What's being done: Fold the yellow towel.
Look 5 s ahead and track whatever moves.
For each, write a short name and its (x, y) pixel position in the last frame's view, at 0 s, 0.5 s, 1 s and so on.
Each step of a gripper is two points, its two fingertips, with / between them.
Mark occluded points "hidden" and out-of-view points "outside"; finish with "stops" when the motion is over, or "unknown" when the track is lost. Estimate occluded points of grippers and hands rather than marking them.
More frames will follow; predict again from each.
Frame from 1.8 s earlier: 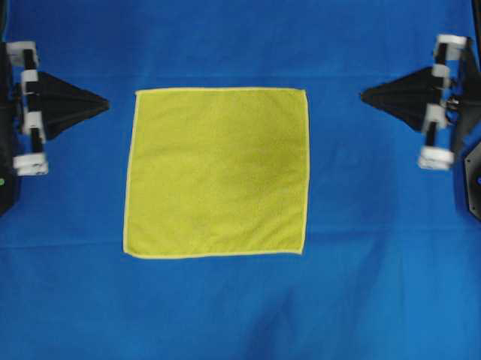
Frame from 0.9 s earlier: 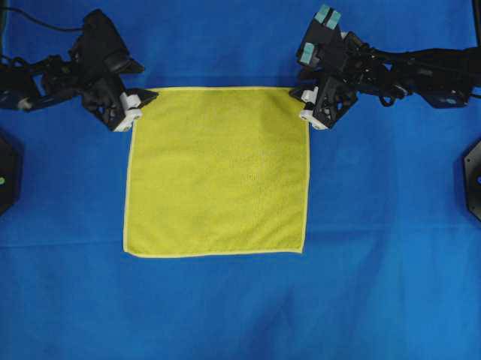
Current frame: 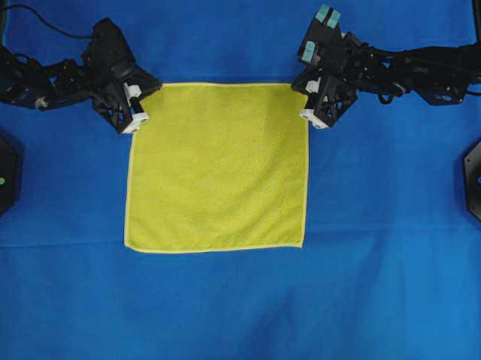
yellow towel: (218, 166) (218, 165) (218, 172) (218, 194) (218, 203) (218, 204) (218, 204) (218, 204) (218, 204) (218, 203) (224, 195)
robot's left gripper: (152, 87)/(155, 91) (153, 66)/(155, 71) (158, 99)/(160, 104) (156, 193)/(156, 199) (152, 239)/(151, 245) (155, 232)/(153, 250) (164, 189)/(162, 225) (154, 152)/(158, 184) (148, 147)/(154, 178) (147, 161)/(148, 167) (149, 159)/(150, 165)
robot's right gripper: (293, 89)/(299, 77) (293, 77)/(299, 64) (291, 102)/(297, 89) (293, 185)/(295, 171) (297, 226)/(298, 211) (295, 236)/(296, 215) (286, 219)/(288, 174) (291, 181)/(301, 143) (295, 177)/(307, 140) (297, 171)/(301, 158) (301, 167)/(304, 154)

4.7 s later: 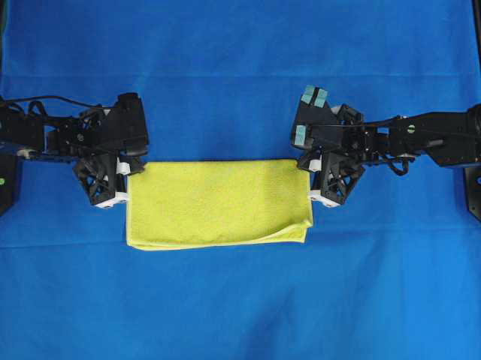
yellow towel: (218, 203) (228, 190) (234, 164) (256, 136) (269, 126) (284, 136) (285, 140) (286, 144) (274, 148) (262, 152) (260, 153)
robot's left gripper: (147, 161)/(147, 167) (154, 163)/(155, 169) (154, 164)/(154, 171) (190, 204)/(189, 212) (268, 235)/(266, 243) (315, 235)/(313, 243) (342, 235)/(341, 242) (268, 227)/(268, 234) (260, 229)/(259, 235) (261, 209)/(258, 245) (228, 185)/(224, 232)
robot's right gripper: (297, 172)/(300, 159) (303, 157)/(306, 143) (310, 140)/(314, 125) (304, 55)/(311, 42) (270, 20)/(278, 6) (303, 21)/(312, 9) (338, 37)/(347, 25) (266, 46)/(273, 35) (254, 52)/(260, 39) (245, 71)/(262, 31) (261, 63)/(278, 23)

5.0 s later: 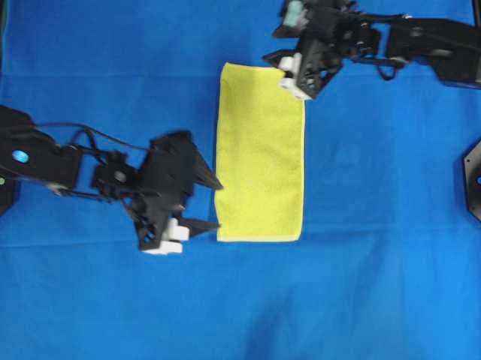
yellow towel: (260, 153) (260, 153) (260, 153) (260, 153) (260, 153) (260, 153) (260, 153) (260, 149) (262, 143) (263, 152) (261, 177)
robot's left gripper: (228, 185)/(224, 232) (166, 113)/(167, 163) (144, 98)/(148, 147) (147, 97)/(151, 146) (207, 58)/(220, 99) (234, 41)/(249, 76) (228, 47)/(239, 70) (233, 56)/(236, 62) (240, 40)/(243, 47) (241, 75)/(243, 82) (234, 192)/(233, 200)
robot's right gripper: (260, 63)/(278, 23) (325, 81)/(341, 37) (344, 97)/(359, 55) (342, 96)/(357, 54) (301, 73)/(321, 38) (289, 82)/(307, 51) (285, 82)/(301, 55) (292, 78)/(299, 66) (300, 60)/(308, 48) (301, 90)/(307, 78) (300, 172)/(305, 158)

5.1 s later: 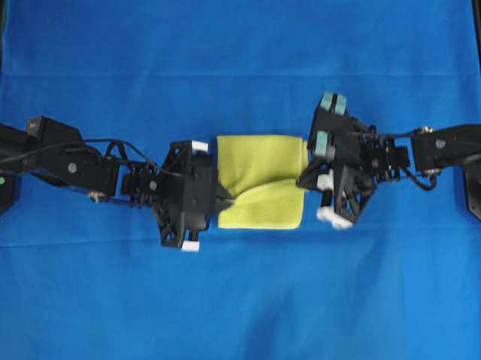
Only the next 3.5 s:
robot's left gripper: (232, 206)/(231, 214) (227, 218)/(225, 226) (227, 211)/(221, 239) (224, 206)/(218, 236) (177, 185)/(169, 219) (98, 142)/(93, 177) (77, 139)/(74, 172) (78, 136)/(76, 168)
robot's right gripper: (300, 185)/(304, 171) (298, 202)/(301, 187) (294, 212)/(300, 186) (289, 221)/(295, 180) (329, 190)/(331, 140) (394, 160)/(397, 111) (401, 168)/(404, 124) (400, 163)/(404, 120)

